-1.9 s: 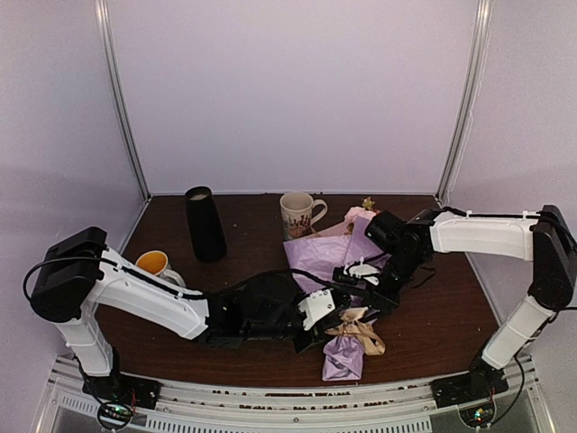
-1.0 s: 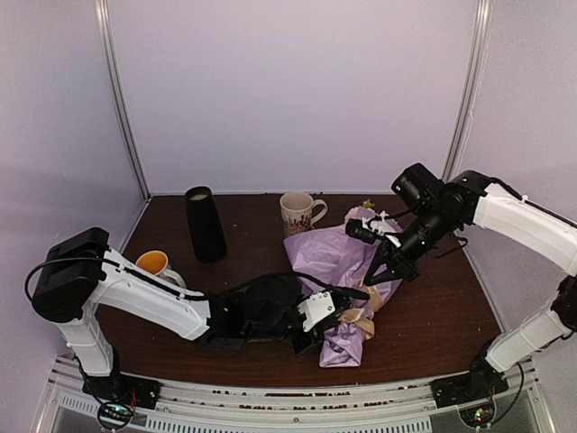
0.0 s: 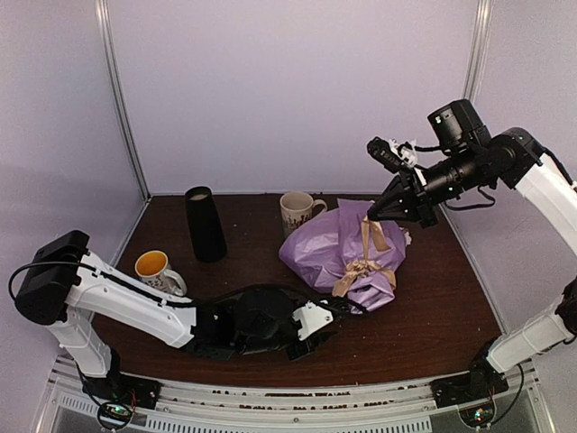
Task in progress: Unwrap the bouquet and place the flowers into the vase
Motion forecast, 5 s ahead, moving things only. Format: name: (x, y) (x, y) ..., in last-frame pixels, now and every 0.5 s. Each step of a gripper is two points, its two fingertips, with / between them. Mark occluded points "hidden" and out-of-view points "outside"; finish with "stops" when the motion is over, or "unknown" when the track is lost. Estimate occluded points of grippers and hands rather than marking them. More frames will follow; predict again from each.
bouquet in purple wrapping paper: (344, 253) (350, 272) stops
tan satin ribbon: (367, 261) (362, 307) (361, 305) (360, 315) (358, 336) (355, 336) (357, 332) (360, 328) stops
robot's left gripper: (329, 315)/(335, 332) (362, 313)/(364, 318) (351, 339)/(351, 339) (352, 337)/(352, 337) (343, 339)/(343, 341) (336, 334)/(337, 338) (345, 343)/(345, 346) (351, 338)/(351, 340) (353, 341)/(353, 342) (344, 321)/(347, 336) (338, 328)/(341, 338)
robot's right gripper: (370, 216)/(370, 216) (344, 263)/(344, 263) (346, 267)/(346, 267) (367, 237)/(367, 237) (389, 235)/(389, 234) (368, 319)/(368, 307) (352, 317)/(353, 312) (359, 303)/(359, 303) (371, 299)/(371, 299) (369, 308)/(370, 299) (359, 312)/(361, 307)

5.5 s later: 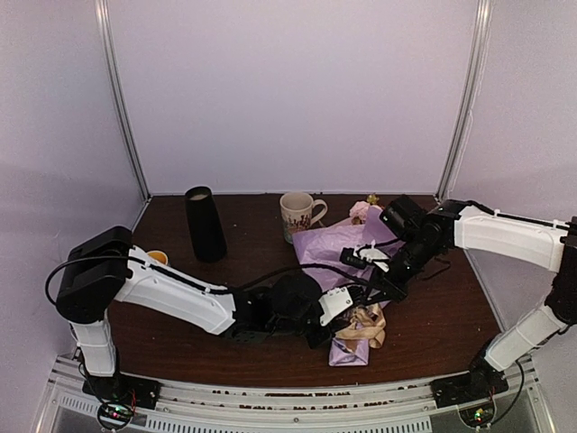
tan satin ribbon: (364, 327) (365, 326) (367, 324) (368, 327) (380, 327) stops
robot's left gripper: (345, 315)/(349, 325) (360, 308)/(363, 313) (356, 308)/(356, 308) (336, 320)/(338, 325) (331, 311)/(335, 319) (323, 309)/(328, 319) (320, 309)/(326, 319) (320, 308)/(325, 318) (314, 306)/(320, 317) stops
robot's right gripper: (364, 302)/(364, 302) (365, 307)/(365, 307) (373, 303)/(373, 303) (384, 295)/(384, 295) (395, 280)/(398, 266) (387, 348)/(382, 329) (389, 334)/(388, 325) (398, 355)/(390, 335) (390, 360)/(382, 344) (393, 344)/(385, 326) (383, 350)/(377, 339)

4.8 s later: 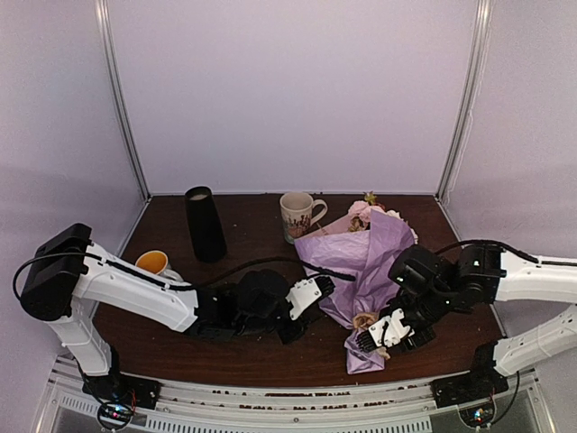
tan satin ribbon: (375, 328) (379, 327) (387, 330) (383, 330) (383, 327) (389, 322) (389, 322) (389, 322) (390, 323) (381, 306) (376, 326)
robot's left gripper: (314, 305)/(320, 316) (315, 307)/(321, 317) (316, 310)/(322, 320) (316, 310)/(322, 320) (318, 308)/(324, 318) (378, 320)/(380, 330) (386, 345)/(385, 359) (385, 354)/(384, 362) (378, 344)/(378, 344) (377, 282)/(377, 282) (342, 315)/(342, 315)
robot's right gripper: (388, 350)/(378, 331) (410, 339)/(410, 339) (420, 355)/(410, 334) (394, 347)/(381, 324) (420, 314)/(409, 292) (431, 292)/(429, 276) (422, 262)/(428, 250) (419, 259)/(426, 247) (418, 262)/(423, 250) (416, 267)/(421, 255) (372, 297)/(371, 286)

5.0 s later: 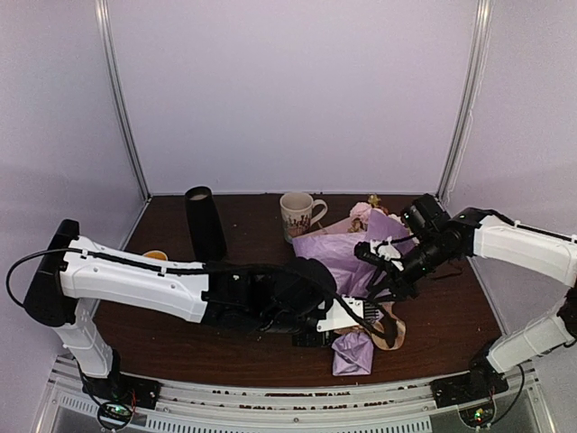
tan satin ribbon: (376, 327) (373, 329) (363, 325) (336, 300) (324, 317) (323, 340) (325, 338) (326, 336) (326, 336) (311, 340) (297, 343)
robot's left gripper: (339, 319)/(339, 319) (326, 331)/(326, 331) (326, 277)/(326, 277) (281, 207)/(281, 207) (227, 169)/(237, 199) (258, 236)/(273, 267) (384, 304)/(387, 327) (404, 303)/(411, 326) (421, 303)/(421, 303) (359, 243)/(359, 243) (271, 308)/(284, 321)
robot's right gripper: (369, 301)/(368, 290) (359, 316)/(361, 307) (359, 316)/(362, 307) (359, 316)/(362, 307) (360, 313)/(363, 302) (382, 314)/(383, 294) (425, 283)/(431, 265) (435, 268)/(442, 250) (437, 262)/(444, 244) (431, 258)/(440, 238) (380, 321)/(379, 307)

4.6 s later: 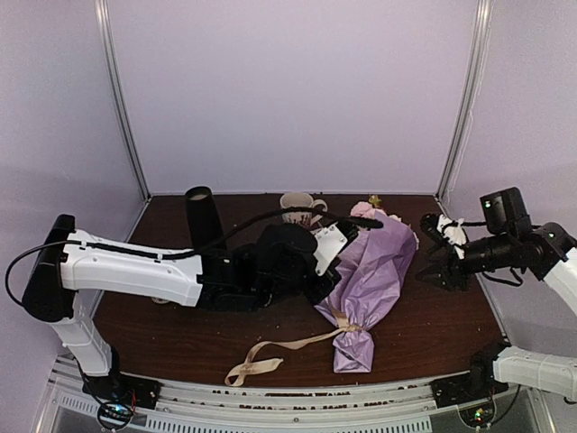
bouquet in purple wrapping paper: (356, 273) (356, 273) (356, 273) (356, 273) (356, 273) (356, 273) (355, 269) (351, 270) (346, 265) (343, 264) (359, 274)
tan satin ribbon: (304, 342) (294, 343) (287, 336) (288, 339) (289, 341) (290, 344) (296, 343) (298, 341) (297, 339) (306, 331) (317, 328)
robot's left gripper: (337, 262)/(337, 262) (258, 302)/(277, 317) (213, 288)/(238, 295) (213, 290)/(238, 298) (253, 294)/(268, 306) (296, 305)/(304, 319) (299, 305)/(307, 319) (333, 295)/(341, 314) (347, 297)/(356, 317) (316, 281)/(330, 297) (290, 275)/(308, 290)
robot's right gripper: (416, 277)/(421, 260) (368, 330)/(365, 316) (321, 346)/(314, 331) (317, 346)/(311, 331) (371, 324)/(369, 312) (361, 334)/(359, 325) (365, 319)/(365, 319) (361, 318)/(361, 318) (359, 309)/(359, 309) (364, 317)/(364, 317) (391, 325)/(391, 324)

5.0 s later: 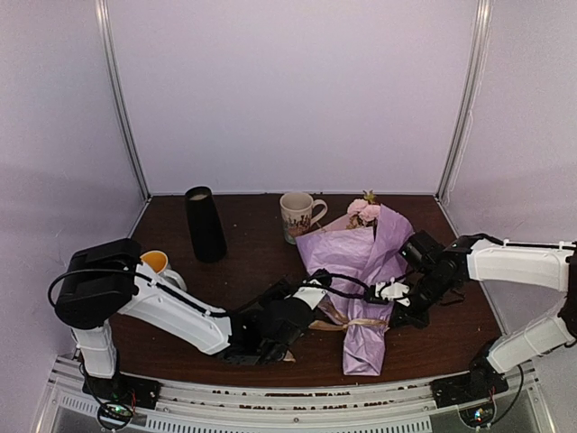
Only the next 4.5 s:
tan satin ribbon: (317, 327) (316, 329) (317, 330) (329, 324) (341, 318) (344, 314) (351, 294) (362, 288) (382, 317) (383, 316)
robot's left gripper: (290, 275)/(308, 290) (273, 276)/(291, 291) (263, 276)/(284, 290) (279, 273)/(312, 301) (326, 278)/(356, 311) (338, 268)/(367, 297) (282, 202)/(324, 224) (361, 167)/(403, 190) (446, 255)/(467, 291) (436, 241)/(458, 277)
robot's right gripper: (391, 325)/(391, 324) (373, 321)/(371, 307) (353, 324)/(352, 321) (361, 296)/(361, 296) (395, 283)/(395, 283) (402, 296)/(402, 296) (409, 305)/(409, 305) (433, 299)/(438, 280) (487, 263)/(498, 252) (468, 283)/(474, 266)

